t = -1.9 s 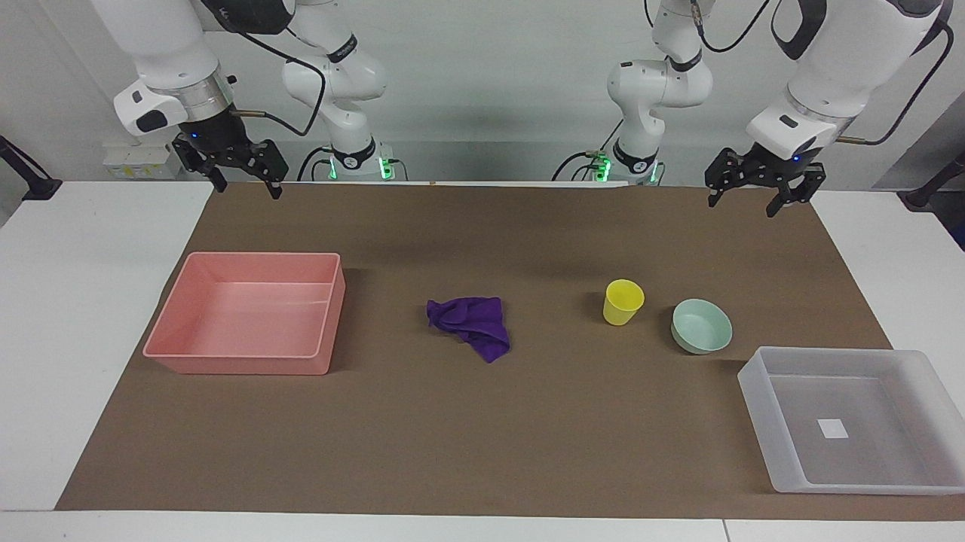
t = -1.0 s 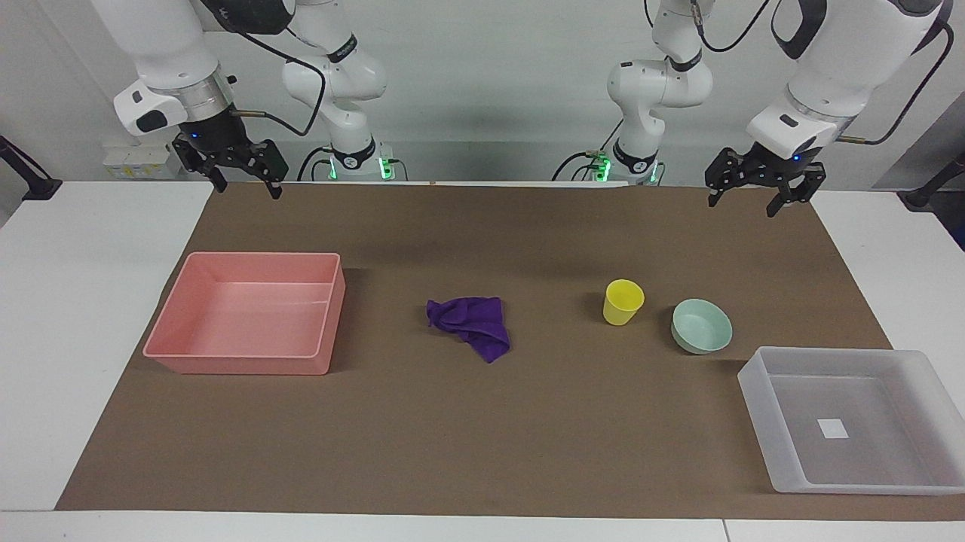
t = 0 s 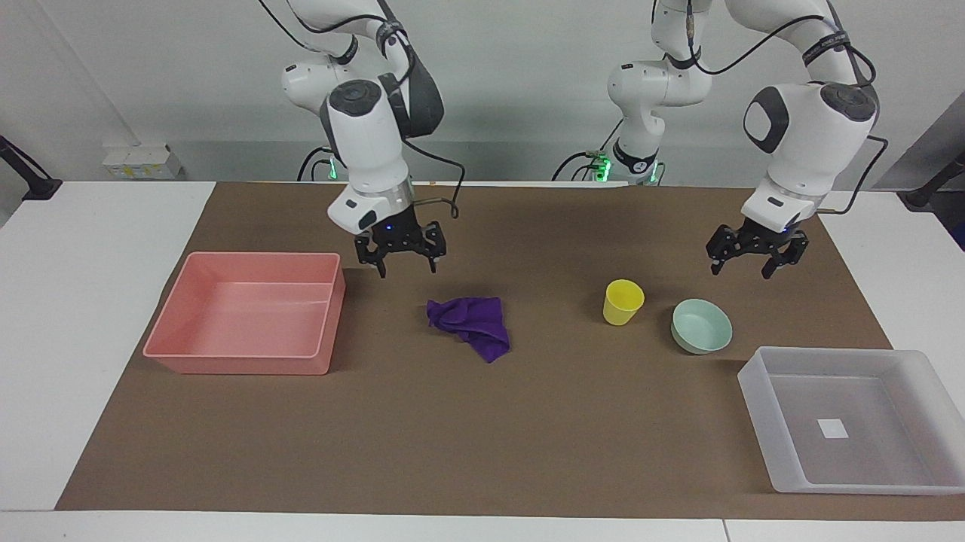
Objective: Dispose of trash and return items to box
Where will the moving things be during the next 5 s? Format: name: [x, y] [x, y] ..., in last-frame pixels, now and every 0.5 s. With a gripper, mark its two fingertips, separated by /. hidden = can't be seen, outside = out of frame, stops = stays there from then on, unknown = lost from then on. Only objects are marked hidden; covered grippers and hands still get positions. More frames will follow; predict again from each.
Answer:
purple cloth: [472, 325] [472, 325] [470, 325] [463, 323] [447, 319] [416, 284] [357, 265] [264, 274] [271, 301] [277, 313] [279, 321]
pale green bowl: [701, 327] [701, 327] [701, 327] [698, 327] [708, 327] [762, 340] [802, 372] [859, 431] [855, 434] [850, 436] [846, 439]
robot's left gripper: [717, 274]/[764, 277] [717, 308]/[761, 309] [706, 328]/[747, 328] [712, 333]/[727, 333] [731, 330]/[732, 330] [785, 337]/[787, 337] [853, 386]/[855, 386] [889, 428]/[891, 428] [878, 426]/[880, 425] [857, 418]/[879, 412] [838, 376]/[879, 370]
robot's right gripper: [390, 276]/[435, 271] [432, 310]/[473, 304] [445, 323]/[471, 319] [452, 315]/[454, 314] [448, 291]/[450, 291] [420, 251]/[422, 251] [326, 212]/[328, 212] [235, 235]/[237, 235] [258, 275]/[261, 275] [265, 309]/[268, 309] [244, 301]/[278, 305]

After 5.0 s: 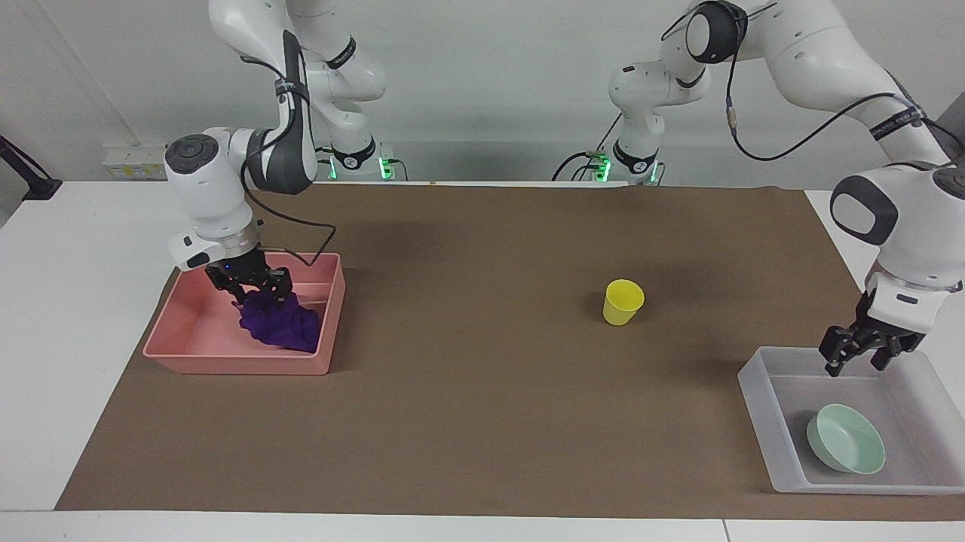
yellow cup: [623, 303] [623, 303] [623, 303] [623, 303] [623, 303] [622, 304] [641, 309] [734, 341] [824, 368] [867, 394] [867, 405]
robot's left gripper: [835, 373]/[876, 367] [728, 292]/[777, 295] [648, 302]/[690, 307] [643, 310]/[678, 313] [626, 303]/[660, 308] [637, 306]/[640, 307] [658, 309]/[659, 309] [750, 335]/[752, 335] [848, 359]/[849, 358] [889, 385]/[891, 385] [891, 397]/[892, 397]
robot's right gripper: [244, 300]/[279, 304] [247, 242]/[294, 252] [197, 177]/[248, 187] [191, 179]/[244, 187] [189, 182]/[241, 189] [196, 182]/[248, 189] [215, 185]/[268, 189] stops

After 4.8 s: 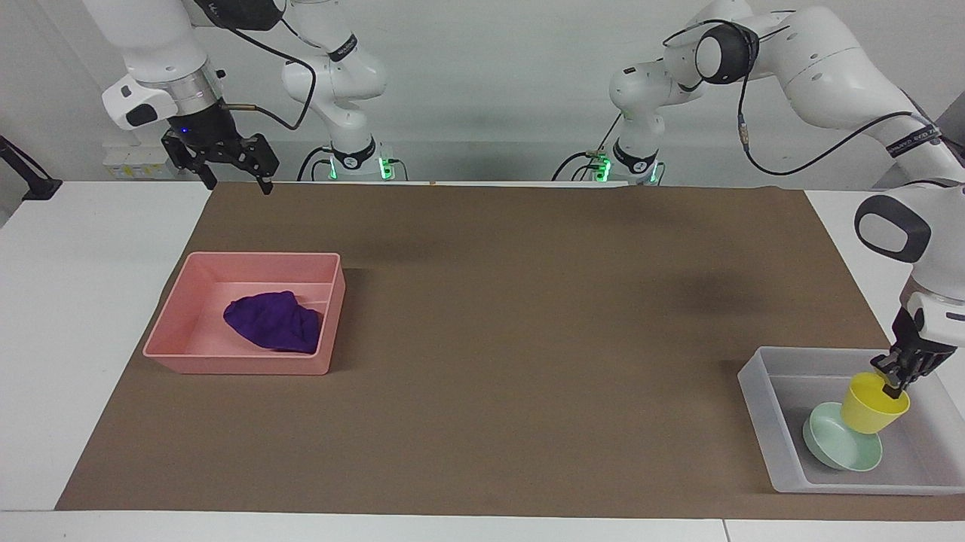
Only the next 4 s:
yellow cup: [873, 403] [859, 407] [848, 412] [850, 425] stops
robot's left gripper: [894, 393]/[895, 393] [877, 400]/[878, 399] [864, 400]/[865, 399] [848, 391]/[865, 386] [819, 364]/[865, 359] [754, 303]/[806, 306] [710, 237]/[762, 245] [719, 214]/[772, 223] [724, 215]/[777, 223]

